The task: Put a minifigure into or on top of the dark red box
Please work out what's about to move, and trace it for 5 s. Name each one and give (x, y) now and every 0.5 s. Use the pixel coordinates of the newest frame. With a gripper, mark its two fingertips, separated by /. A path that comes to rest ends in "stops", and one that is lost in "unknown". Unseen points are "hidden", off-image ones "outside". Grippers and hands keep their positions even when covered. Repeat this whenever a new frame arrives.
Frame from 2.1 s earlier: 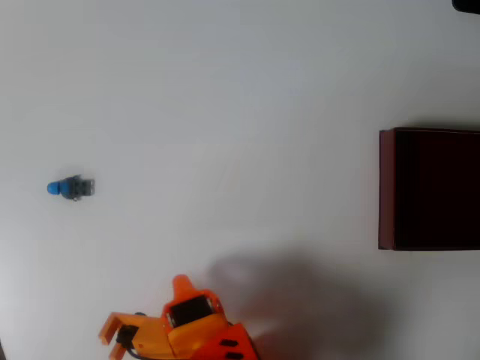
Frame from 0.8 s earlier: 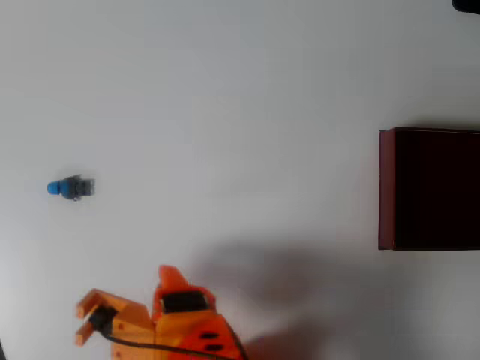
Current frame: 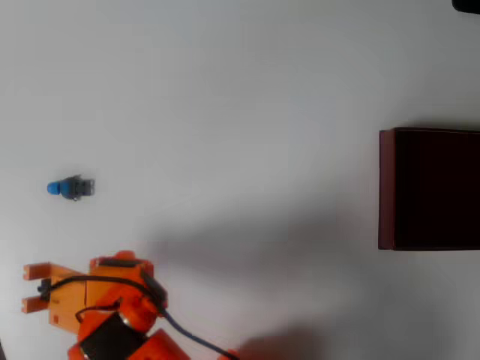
orange robot gripper: (126, 252)/(126, 261) (123, 261)/(123, 269) (96, 241)/(93, 251) (89, 208)/(89, 225) (54, 191)/(59, 222) (37, 174)/(39, 213) (39, 167)/(39, 208) (46, 167)/(44, 208) (49, 169)/(46, 206) stops

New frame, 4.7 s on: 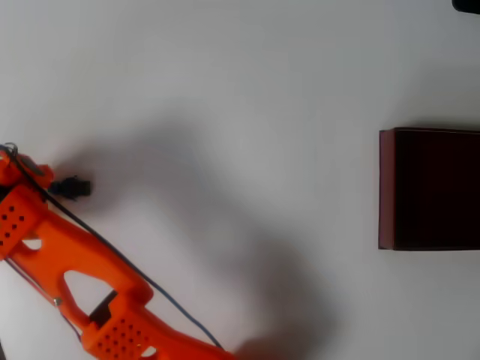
blue and gray minifigure: (71, 187) (71, 187) (71, 187) (71, 187) (71, 187) (72, 188) (73, 193) (74, 198) (136, 213) (237, 236) (318, 242)
orange robot gripper: (50, 170)/(47, 206) (49, 169)/(47, 206) (52, 167)/(51, 204) (55, 165)/(54, 202) (57, 167)/(56, 201) (59, 169)/(57, 201) (62, 176)/(59, 204) (65, 183)/(61, 207) (127, 199)/(122, 219) (228, 220)/(222, 237) (302, 221)/(294, 237)

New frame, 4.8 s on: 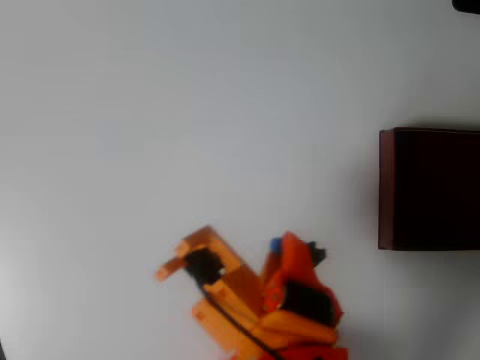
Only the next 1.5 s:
blue and gray minifigure: (298, 250) (348, 229) (398, 209) (438, 193)
orange robot gripper: (289, 232)/(281, 247) (321, 204)/(314, 221) (353, 175)/(346, 194) (379, 151)/(372, 173)

